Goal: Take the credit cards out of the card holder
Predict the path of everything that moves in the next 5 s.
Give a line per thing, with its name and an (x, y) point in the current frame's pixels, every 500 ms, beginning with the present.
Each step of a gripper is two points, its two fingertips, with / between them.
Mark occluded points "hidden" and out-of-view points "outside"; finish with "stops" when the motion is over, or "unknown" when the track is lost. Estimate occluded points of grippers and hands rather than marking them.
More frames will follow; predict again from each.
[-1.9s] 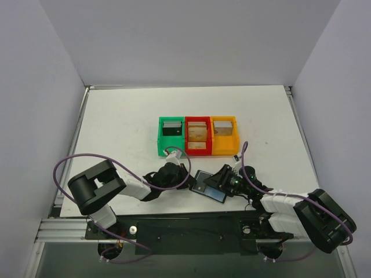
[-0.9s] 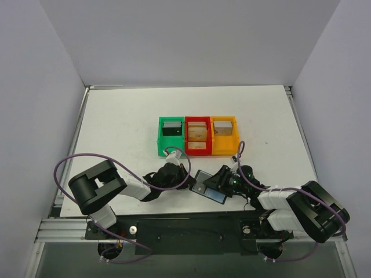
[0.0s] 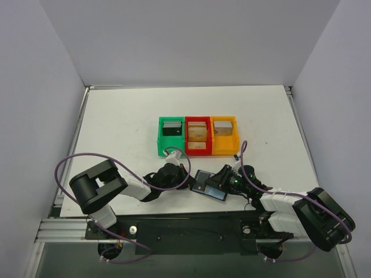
robot's left gripper: (196, 182)/(196, 182) (196, 182)/(196, 182) (194, 183)/(194, 183) (193, 186)/(193, 186) stops
robot's right gripper: (205, 181)/(206, 182) (205, 181)/(205, 181) (206, 183)/(206, 183) (207, 185)/(208, 186) (207, 184)/(208, 185) (206, 185)/(208, 186) (204, 184)/(206, 185) (206, 186)/(209, 186) (207, 184)/(213, 185) stops

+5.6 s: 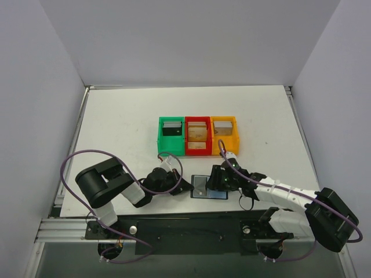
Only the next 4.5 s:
robot's right gripper: (207, 185)/(212, 185) (206, 185)/(211, 185) (207, 185)/(212, 185) (206, 185)/(207, 185) (206, 189)/(206, 189) (205, 188)/(206, 189) (206, 188)/(206, 188) (207, 188)/(207, 188) stops

